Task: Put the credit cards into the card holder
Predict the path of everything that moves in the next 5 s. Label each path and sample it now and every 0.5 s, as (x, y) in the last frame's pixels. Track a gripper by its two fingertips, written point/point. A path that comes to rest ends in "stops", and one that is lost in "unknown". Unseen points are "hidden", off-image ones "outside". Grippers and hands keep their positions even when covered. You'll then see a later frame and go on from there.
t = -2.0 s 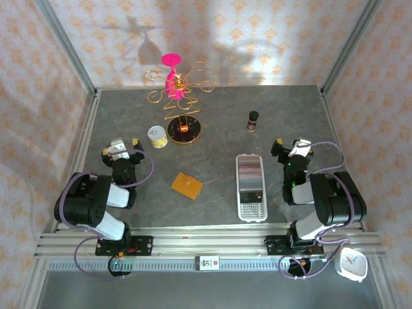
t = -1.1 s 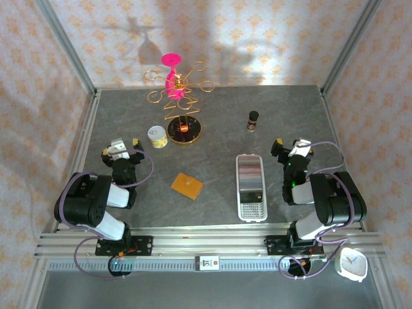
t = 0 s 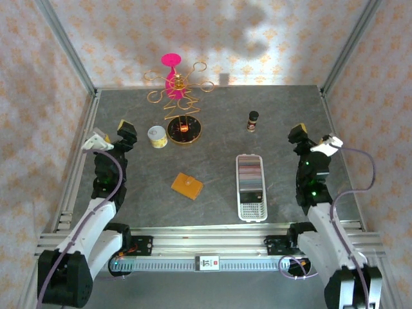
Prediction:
orange card holder: (187, 185) (187, 185) (187, 185) (187, 185) (187, 186) (182, 192) (182, 193) (184, 194) (186, 194) (188, 194) (190, 194)
robot's left gripper: (106, 134)/(123, 121) (124, 151)/(135, 139) (138, 172)/(149, 159) (150, 181)/(161, 169) (152, 185)/(163, 173) (152, 183)/(162, 172) (152, 185)/(160, 177) (160, 191)/(169, 184) (169, 192)/(175, 187) (175, 196)/(181, 193) (178, 195)/(184, 191)
robot's right gripper: (302, 125)/(321, 139) (285, 135)/(301, 146) (227, 138)/(243, 142) (193, 173)/(199, 172) (195, 176)/(200, 176) (195, 186)/(200, 186) (182, 179)/(182, 179) (186, 183)/(186, 183) (190, 184)/(190, 184) stops

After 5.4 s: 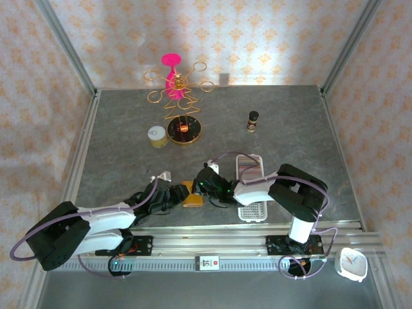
orange card holder: (192, 194) (196, 188) (190, 164) (200, 144) (209, 145) (209, 147) (205, 146) (201, 144) (201, 144) (208, 150) (209, 150)
robot's left gripper: (184, 193)/(189, 190) (190, 187)/(190, 187) (183, 160)/(183, 160) (195, 141)/(195, 141) (203, 143)/(203, 143) (204, 146)/(204, 147) (205, 148)/(205, 148) (198, 147)/(199, 147) (196, 145)/(196, 145) (203, 150)/(203, 150) (203, 151)/(204, 151)
robot's right gripper: (195, 184)/(195, 184) (198, 179)/(198, 179) (211, 149)/(227, 148) (221, 144)/(233, 141) (213, 150)/(221, 147) (211, 154)/(220, 151) (209, 150)/(219, 148) (221, 146)/(233, 148) (230, 154)/(241, 151) (218, 160)/(224, 155) (219, 156)/(222, 154)

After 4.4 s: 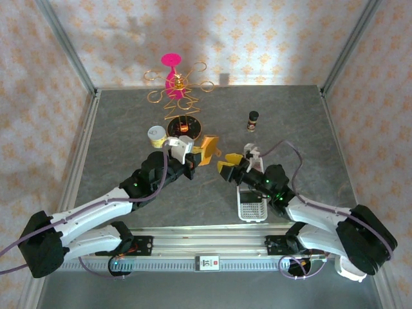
orange card holder: (208, 150) (209, 151) (211, 150) (207, 162) (204, 173) (202, 175) (200, 177) (198, 176) stops
robot's left gripper: (202, 149)/(202, 149) (203, 151)/(203, 151) (205, 149)/(205, 149) (196, 165)/(196, 165) (199, 174)/(199, 174) (185, 172)/(196, 169) (186, 166)/(199, 163) (182, 169)/(193, 167) (176, 180)/(185, 177) (161, 178)/(172, 172) (179, 160)/(186, 157)
robot's right gripper: (219, 162)/(226, 156) (218, 155)/(223, 153) (220, 156)/(220, 156) (215, 168)/(215, 168) (216, 177)/(216, 177) (213, 179)/(213, 179) (211, 178)/(211, 178) (211, 178)/(211, 178) stops

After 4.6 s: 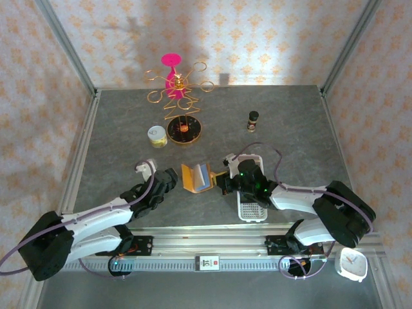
robot's left gripper: (160, 176)/(171, 171) (184, 160)/(190, 157) (193, 166)/(198, 165) (186, 177)/(189, 176) (184, 178)/(187, 178) (185, 180)/(188, 180) (186, 180)/(189, 180) (186, 180)/(188, 180) (185, 180)/(188, 180) (183, 180)/(185, 179) (184, 179)/(184, 179)
robot's right gripper: (215, 177)/(215, 177) (214, 176)/(214, 176) (214, 176)/(214, 176) (218, 174)/(218, 174) (218, 159)/(224, 158) (201, 176)/(208, 175) (195, 175)/(202, 175) (203, 178)/(211, 179) (197, 180)/(205, 180) (193, 183)/(200, 184) (190, 180)/(196, 181)

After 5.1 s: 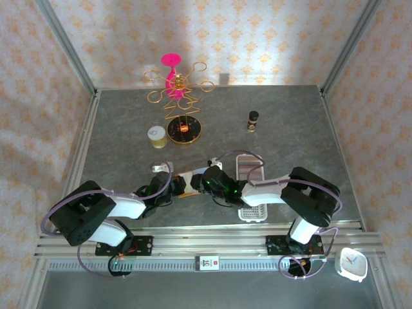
robot's right gripper: (193, 179)/(199, 181) (204, 179)/(212, 181) (203, 181)/(212, 183) (201, 182)/(209, 183) (199, 181)/(207, 182) (202, 179)/(210, 180) (201, 180)/(209, 181) (195, 181)/(203, 183) (188, 181)/(195, 182) (199, 178)/(207, 180) (200, 182)/(208, 183)

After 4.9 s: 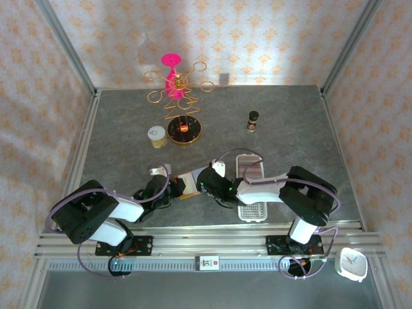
robot's left gripper: (184, 181)/(184, 181) (184, 181)/(184, 181) (182, 182)/(182, 182) (175, 177)/(175, 177) (169, 163)/(170, 163) (183, 171)/(183, 171) (187, 172)/(187, 172) (186, 173)/(186, 173) (185, 175)/(185, 175) (185, 172)/(185, 172) (178, 170)/(180, 169)
robot's right gripper: (201, 182)/(209, 183) (191, 183)/(200, 184) (185, 184)/(193, 185) (184, 184)/(192, 185) (183, 184)/(190, 185) (184, 185)/(189, 186) (184, 186)/(189, 187) (187, 183)/(194, 184) (198, 180)/(198, 180) (193, 184)/(193, 184) (187, 188)/(187, 188)

